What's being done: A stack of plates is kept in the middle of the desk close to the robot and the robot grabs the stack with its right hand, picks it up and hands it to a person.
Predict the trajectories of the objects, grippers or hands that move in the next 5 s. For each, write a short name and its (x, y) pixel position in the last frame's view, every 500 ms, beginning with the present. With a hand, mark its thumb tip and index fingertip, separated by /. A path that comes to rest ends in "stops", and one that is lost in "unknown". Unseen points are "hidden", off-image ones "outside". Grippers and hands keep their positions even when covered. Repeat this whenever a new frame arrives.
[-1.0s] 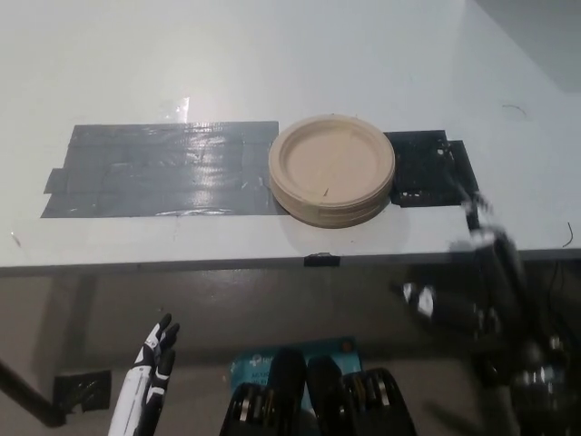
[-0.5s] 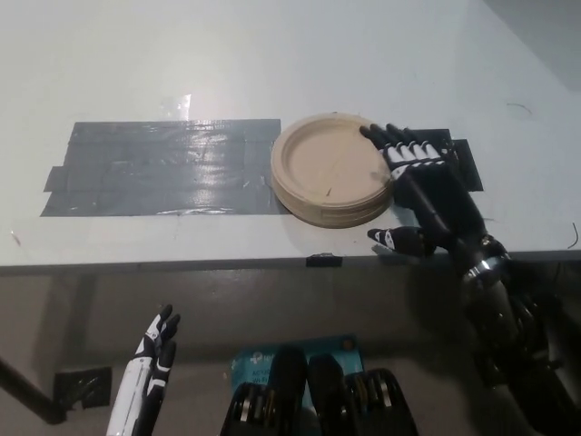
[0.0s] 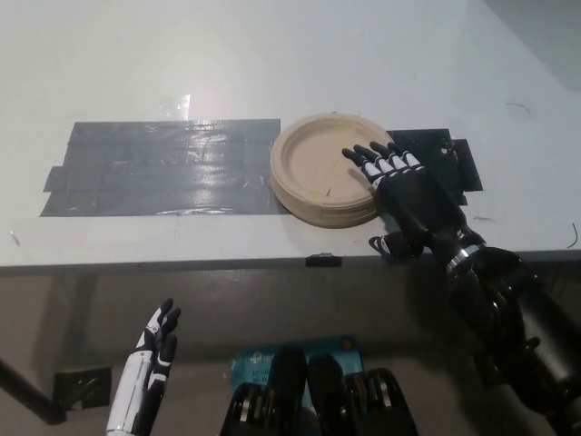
stack of beige plates: (332, 170) (332, 170) (330, 168) (330, 149) (338, 151) (330, 106) (327, 107) (331, 110) (317, 50) hidden hidden
left robot hand: (172, 334)/(171, 299) (173, 331)/(171, 295) (172, 328)/(171, 292) (174, 318)/(172, 283) (173, 316)/(172, 282) (174, 311)/(172, 276) (174, 305)/(172, 270) (174, 312)/(172, 276) (174, 305)/(172, 269) (177, 300)/(175, 265) (178, 301)/(178, 266)
right robot hand: (369, 241)/(342, 151) (365, 233)/(336, 155) (352, 221)/(320, 167) (337, 203)/(319, 157) (334, 200)/(322, 156) (314, 159)/(316, 112) (308, 157)/(313, 112) (310, 155)/(316, 112) (306, 112)/(296, 43) (316, 131)/(308, 40) (333, 228)/(340, 116)
human hand: outside outside outside outside outside outside (340, 64)/(304, 77) (336, 74)/(297, 76) (316, 17)/(282, 21) outside outside

